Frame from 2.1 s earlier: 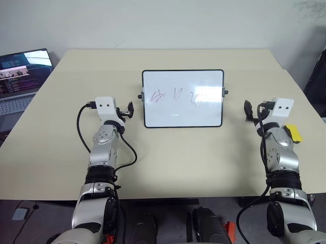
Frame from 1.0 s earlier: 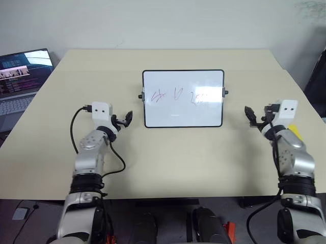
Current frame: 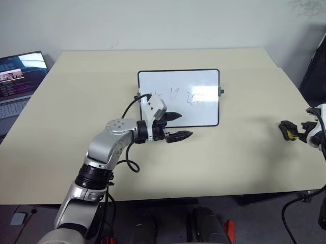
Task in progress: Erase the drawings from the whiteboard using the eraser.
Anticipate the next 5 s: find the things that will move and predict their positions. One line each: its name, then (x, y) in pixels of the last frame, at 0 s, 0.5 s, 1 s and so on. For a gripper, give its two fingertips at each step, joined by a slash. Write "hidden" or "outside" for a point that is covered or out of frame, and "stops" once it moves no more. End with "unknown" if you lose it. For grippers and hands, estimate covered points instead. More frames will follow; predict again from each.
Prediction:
yellow and black eraser: (288, 131) (288, 131) (289, 131) (290, 131) (286, 131) (280, 131) (280, 131) (256, 108) (191, 79) (146, 86) (144, 88)
left gripper: (193, 133)/(182, 115) (213, 135)/(204, 112) (208, 134)/(199, 112) (202, 132)/(193, 111) (199, 133)/(189, 112) (193, 133)/(184, 113) (193, 133)/(183, 113) (171, 124)/(159, 106) (138, 115)/(123, 100) (139, 124)/(123, 109) (141, 127)/(126, 111)
right gripper: (281, 122)/(306, 110) (279, 125)/(303, 112) (280, 127)/(300, 119) (282, 130)/(294, 128) (278, 130)/(289, 128) (272, 130)/(283, 127) (273, 129)/(284, 127) (248, 106)/(260, 103) (183, 80)/(196, 73) (140, 90)/(150, 82) (139, 91)/(149, 83)

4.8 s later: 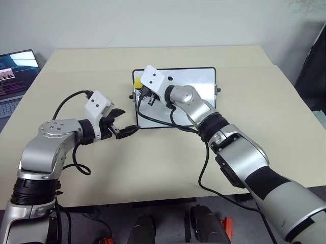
yellow and black eraser: (143, 86) (146, 89) (147, 94) (147, 105) (157, 92) (150, 101) (158, 95) (157, 98) (156, 104) (160, 99) hidden
right gripper: (138, 90)/(148, 82) (141, 93)/(151, 85) (142, 98)/(151, 90) (143, 108)/(152, 101) (153, 96)/(162, 88) (146, 105)/(154, 97) (154, 98)/(162, 91) (153, 101)/(162, 94) (152, 107)/(161, 99) (156, 102)/(165, 95) (158, 97)/(167, 89)

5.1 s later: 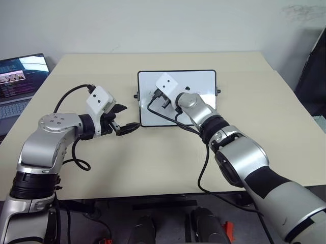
yellow and black eraser: hidden hidden hidden hidden hidden hidden hidden hidden (225, 92) (227, 86) (228, 79)
left gripper: (141, 124)/(128, 108) (139, 125)/(126, 109) (138, 127)/(123, 111) (138, 127)/(123, 111) (138, 127)/(122, 111) (138, 127)/(122, 111) (136, 124)/(122, 108) (135, 121)/(121, 104) (133, 118)/(120, 100) (133, 115)/(119, 96) (132, 111)/(118, 91)
right gripper: (158, 96)/(167, 88) (150, 96)/(159, 88) (141, 96)/(150, 88) (140, 96)/(148, 88) (140, 96)/(148, 88) (140, 96)/(148, 88) (162, 95)/(171, 86) (190, 95)/(199, 86) (218, 96)/(227, 86) (219, 89)/(230, 79) (219, 82)/(230, 73)

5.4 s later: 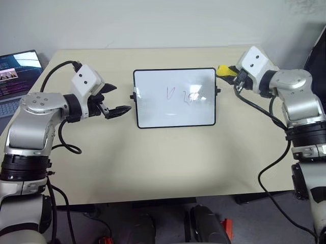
yellow and black eraser: (228, 74) (218, 68) (211, 68) (175, 86) hidden hidden hidden hidden hidden (185, 89) (240, 98)
left gripper: (132, 107)/(117, 87) (133, 106)/(118, 86) (133, 106)/(119, 86) (139, 116)/(127, 96) (141, 120)/(129, 101) stops
right gripper: (219, 77)/(231, 67) (210, 72)/(222, 62) (203, 72)/(214, 61) (170, 90)/(177, 80) (170, 92)/(173, 83) (167, 108)/(168, 99) (178, 87)/(181, 78) (165, 109)/(165, 100) (169, 98)/(171, 88) (180, 95)/(186, 83) (234, 103)/(241, 92)

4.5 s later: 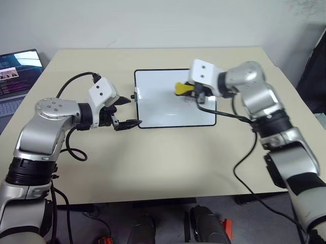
yellow and black eraser: (185, 89) (240, 98) (233, 90) (229, 87) (229, 89) (226, 90) (211, 90) (199, 90) (198, 97) (197, 105) (196, 96)
left gripper: (142, 121)/(131, 101) (140, 121)/(129, 101) (141, 118)/(130, 98) (143, 109)/(128, 91) (146, 104)/(129, 87) (148, 103)/(130, 87) (149, 107)/(132, 90) (149, 110)/(134, 93) stops
right gripper: (180, 95)/(186, 83) (234, 103)/(241, 92) (226, 94)/(235, 84) (221, 91)/(231, 82) (222, 92)/(233, 84) (219, 93)/(230, 85) (206, 93)/(215, 85) (195, 94)/(203, 85) (194, 101)/(202, 93) (193, 109)/(201, 100) (192, 100)/(200, 91)

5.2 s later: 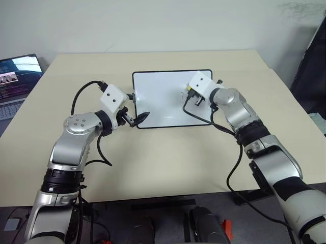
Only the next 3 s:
yellow and black eraser: (195, 90) (186, 104) (194, 105) (222, 100) (261, 118) (273, 127) (270, 128)
left gripper: (150, 112)/(134, 95) (150, 113)/(134, 96) (150, 114)/(135, 98) (162, 122)/(150, 104) (193, 142)/(186, 120) (200, 144)/(193, 123) (192, 130)/(183, 110)
right gripper: (192, 95)/(199, 86) (183, 109)/(187, 99) (191, 109)/(196, 100) (218, 103)/(226, 95) (255, 119)/(264, 113) (265, 125)/(279, 121) (256, 109)/(278, 99)

